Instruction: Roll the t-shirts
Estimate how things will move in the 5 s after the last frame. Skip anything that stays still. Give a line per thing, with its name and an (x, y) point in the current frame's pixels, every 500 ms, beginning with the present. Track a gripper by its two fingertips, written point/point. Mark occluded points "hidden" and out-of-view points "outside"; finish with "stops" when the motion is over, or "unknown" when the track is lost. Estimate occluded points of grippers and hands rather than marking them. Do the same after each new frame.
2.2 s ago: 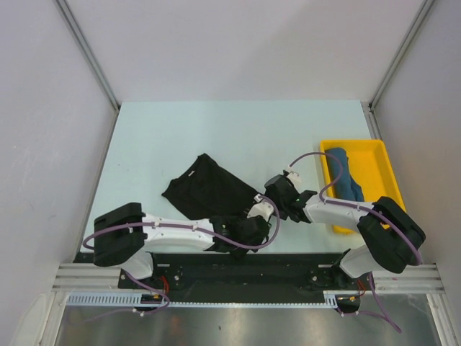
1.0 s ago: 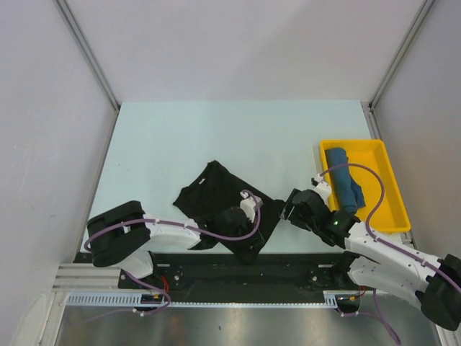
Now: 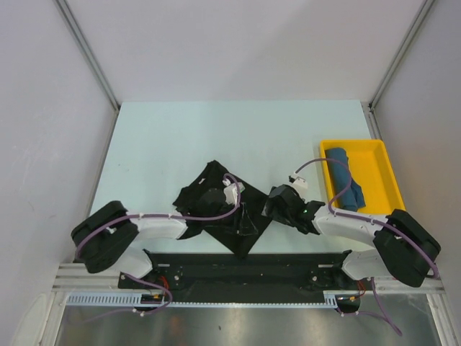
black t-shirt: (225, 207) (225, 207) (226, 207) (227, 207) (233, 212) (232, 211) (232, 211) (230, 210) (230, 210) (230, 210) (236, 214)
robot's left gripper: (250, 229)/(257, 231) (250, 227)/(259, 232) (250, 232)/(259, 239) (256, 235)/(256, 235) (260, 236)/(260, 236) (253, 233)/(253, 233) (247, 232)/(252, 233) (246, 221)/(255, 226) (243, 229)/(254, 237) (251, 235)/(251, 235) (260, 239)/(260, 239)
robot's right gripper: (263, 210)/(280, 216) (260, 207)/(277, 214) (260, 207)/(276, 214) (274, 202)/(292, 210) (285, 209)/(302, 218) (273, 211)/(290, 218) (266, 210)/(283, 217) (261, 207)/(279, 213) (260, 206)/(278, 213) (260, 207)/(280, 214) (276, 205)/(296, 212)

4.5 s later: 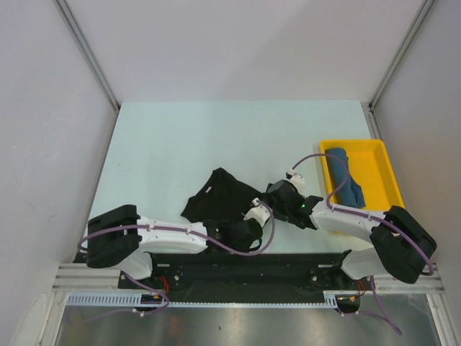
black t-shirt: (230, 210) (236, 214) (240, 217) (239, 215) (237, 214) (236, 213) (236, 213) (244, 219) stops
robot's left gripper: (252, 235)/(252, 235) (259, 239)/(259, 239) (251, 235)/(251, 235) (248, 234)/(250, 235) (238, 220)/(247, 223) (245, 226)/(257, 234) (248, 230)/(248, 230) (263, 239)/(263, 239) (257, 235)/(257, 235) (243, 229)/(253, 231) (247, 227)/(261, 235)
robot's right gripper: (261, 208)/(281, 214) (276, 206)/(296, 213) (272, 211)/(289, 217) (264, 211)/(282, 216) (258, 208)/(277, 213) (256, 206)/(275, 212) (257, 206)/(276, 212) (274, 200)/(294, 208) (273, 213)/(292, 219) (266, 210)/(285, 217) (263, 206)/(282, 213)

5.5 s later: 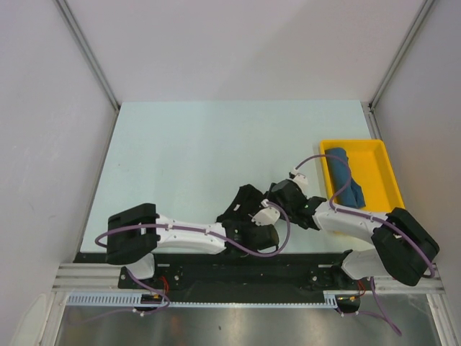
robot's left gripper: (251, 233)/(254, 235) (257, 234)/(257, 235) (251, 230)/(251, 230) (242, 228)/(248, 228) (232, 214)/(243, 217) (237, 224)/(246, 229) (241, 226)/(241, 226) (253, 231)/(253, 231) (247, 230)/(247, 230) stops
robot's right gripper: (264, 207)/(283, 214) (279, 204)/(298, 212) (271, 210)/(291, 216) (260, 206)/(280, 211) (252, 202)/(272, 207) (251, 200)/(270, 206) (256, 201)/(276, 207) (270, 203)/(290, 210) (258, 211)/(277, 216) (252, 211)/(269, 215) (249, 209)/(267, 213)

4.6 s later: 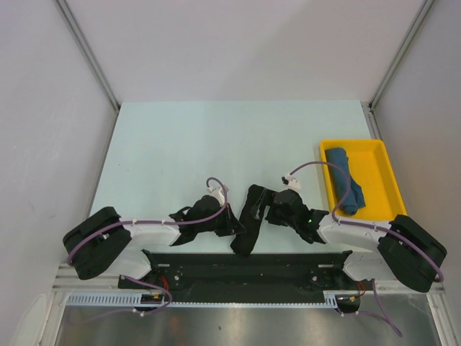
black t-shirt: (251, 220) (250, 220) (251, 219) (257, 216) (277, 201) (320, 174) (349, 160) (365, 150) (360, 171) (361, 175) (363, 174)
robot's left gripper: (245, 229)/(245, 229) (245, 230)/(245, 230) (243, 229)/(243, 229) (231, 221)/(239, 221) (223, 217)/(229, 220) (219, 220)/(224, 224) stops
robot's right gripper: (251, 210)/(268, 214) (249, 211)/(267, 215) (250, 211)/(254, 213) (252, 211)/(254, 211) (268, 194)/(271, 194) (324, 163)/(327, 164) (350, 150)/(351, 150) (364, 139)/(365, 140) (360, 159)/(362, 160) (360, 167)/(362, 168) (361, 166)/(364, 166)

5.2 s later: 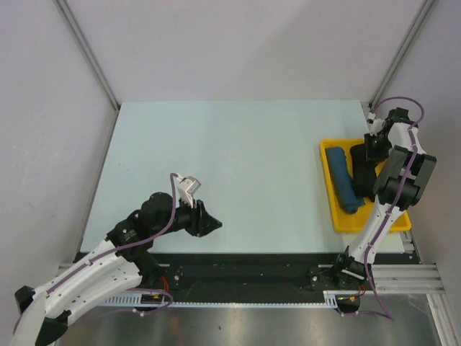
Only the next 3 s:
robot's left gripper: (215, 219)/(221, 223) (215, 219)/(221, 222) (215, 218)/(220, 221) (214, 216)/(222, 220) (214, 214)/(223, 219) (212, 211)/(223, 216) (205, 206)/(222, 210)
robot's right gripper: (364, 164)/(366, 165) (361, 164)/(363, 163) (355, 164)/(358, 164) (353, 163)/(361, 163) (354, 160)/(368, 161) (364, 156)/(381, 159) (303, 146)/(330, 148)

